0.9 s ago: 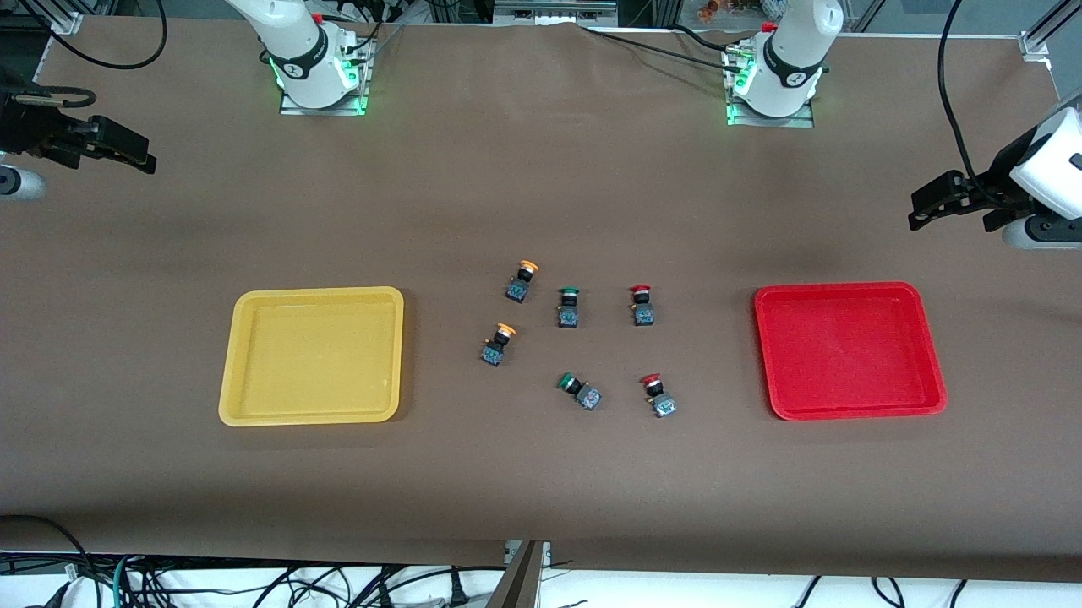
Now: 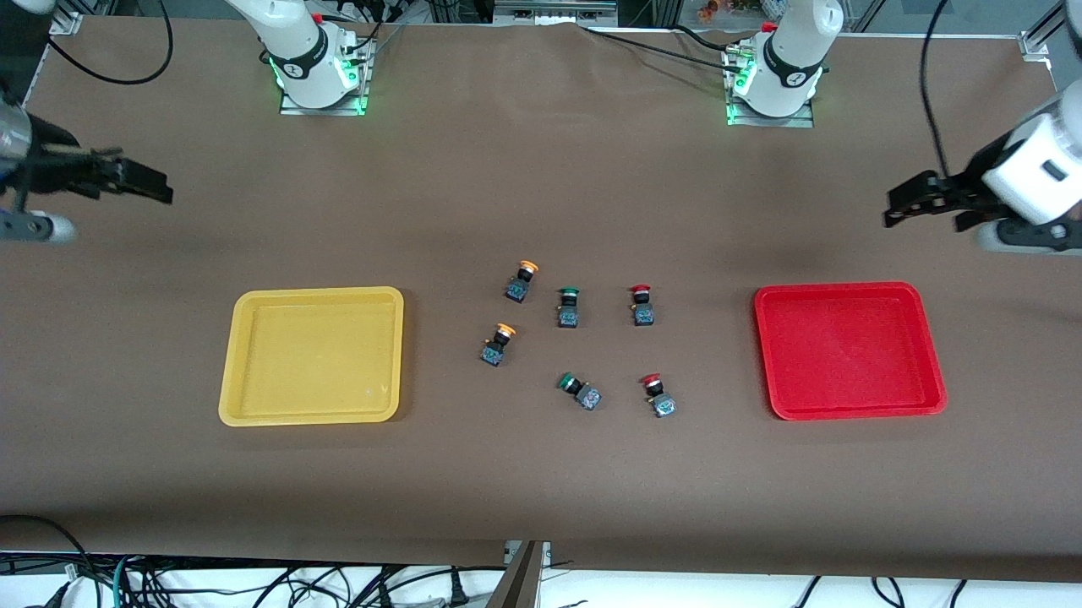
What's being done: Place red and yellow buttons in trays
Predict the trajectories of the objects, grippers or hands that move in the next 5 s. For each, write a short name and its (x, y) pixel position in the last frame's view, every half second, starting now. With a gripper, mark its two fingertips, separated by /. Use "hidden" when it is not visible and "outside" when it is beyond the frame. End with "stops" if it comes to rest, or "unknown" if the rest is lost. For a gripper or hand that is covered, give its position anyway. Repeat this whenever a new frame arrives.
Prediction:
yellow-capped button: (497, 345) (497, 345) (497, 345) (497, 345) (498, 345) (448, 350) (303, 353) (287, 348) hidden hidden (313, 351)
red-capped button: (642, 306) (642, 306) hidden hidden hidden hidden hidden hidden hidden hidden (808, 346)
robot's left gripper: (885, 222)/(951, 225) (707, 298)/(760, 297) (621, 314)/(666, 312) (620, 315)/(660, 314) (649, 313)/(668, 314) (769, 330)/(791, 332) (798, 345)/(819, 350) (781, 352)/(829, 363) (708, 380)/(757, 378) (634, 406)/(678, 399) (646, 407)/(678, 403)
robot's right gripper: (102, 194)/(168, 198) (215, 297)/(267, 308) (391, 334)/(431, 357) (460, 346)/(495, 369) (485, 346)/(510, 360) (431, 359)/(451, 365) (293, 360)/(315, 361) (277, 354)/(301, 354) (369, 329)/(413, 339) (479, 293)/(520, 309) (509, 279)/(543, 293)

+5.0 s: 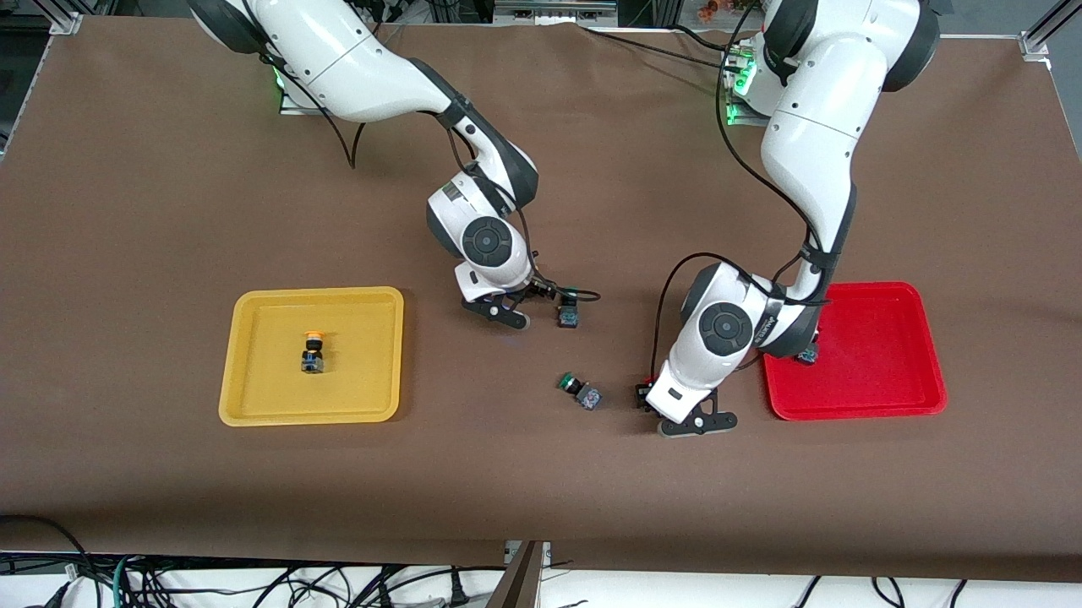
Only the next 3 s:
yellow-capped button: hidden hidden (401, 329) (374, 341) stops
red-capped button: (659, 395) hidden (828, 351) (839, 352) (847, 354) stops
robot's left gripper: (645, 407)/(680, 403) (658, 408)/(678, 406) (784, 367)/(807, 372) (845, 358)/(865, 368) (840, 355)/(865, 368) (852, 345)/(901, 370) (886, 242)/(952, 262)
robot's right gripper: (508, 279)/(543, 293) (492, 301)/(509, 308) (390, 337)/(409, 341) (354, 346)/(373, 348) (317, 354)/(363, 359) (208, 296)/(265, 301) (105, 210)/(173, 216)

